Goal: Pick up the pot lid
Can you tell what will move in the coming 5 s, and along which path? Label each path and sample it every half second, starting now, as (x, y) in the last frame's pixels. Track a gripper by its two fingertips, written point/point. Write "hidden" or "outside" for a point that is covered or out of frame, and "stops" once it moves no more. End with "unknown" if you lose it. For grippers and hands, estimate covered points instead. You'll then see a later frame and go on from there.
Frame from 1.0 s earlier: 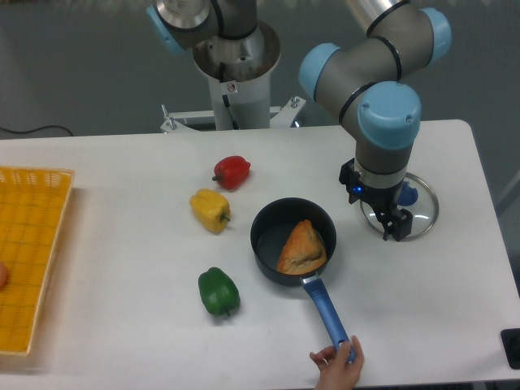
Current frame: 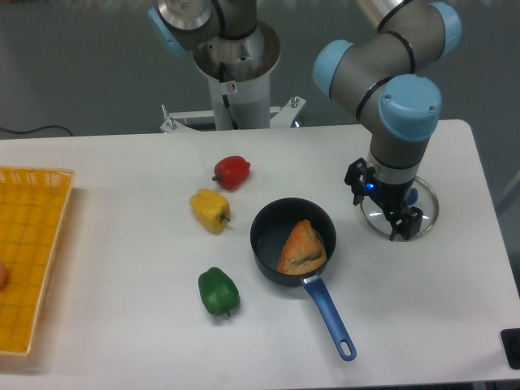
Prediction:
gripper: (394, 236)/(360, 204) (417, 224)/(380, 195) (419, 219)/(382, 192) (431, 202)/(393, 179) (422, 203)/(385, 181) (423, 201)/(387, 179) (420, 202)/(384, 181) (420, 205)/(385, 183) stops

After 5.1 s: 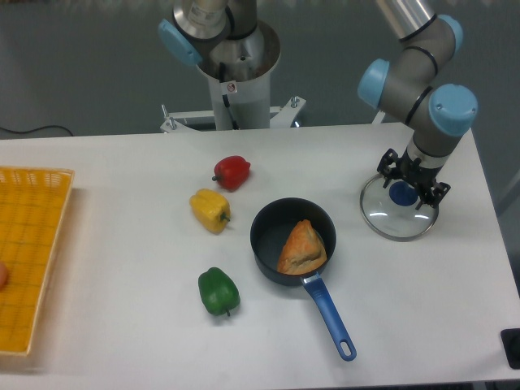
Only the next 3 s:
glass pot lid with blue knob: (399, 206) (399, 206) (399, 206) (400, 205) (401, 202) (398, 192) (394, 188)
gripper: (418, 206)/(388, 186) (417, 206)/(388, 187) (413, 205)/(389, 190) (413, 205)/(390, 190) (415, 203)/(391, 188) (411, 191)/(387, 175) (410, 185)/(386, 169)

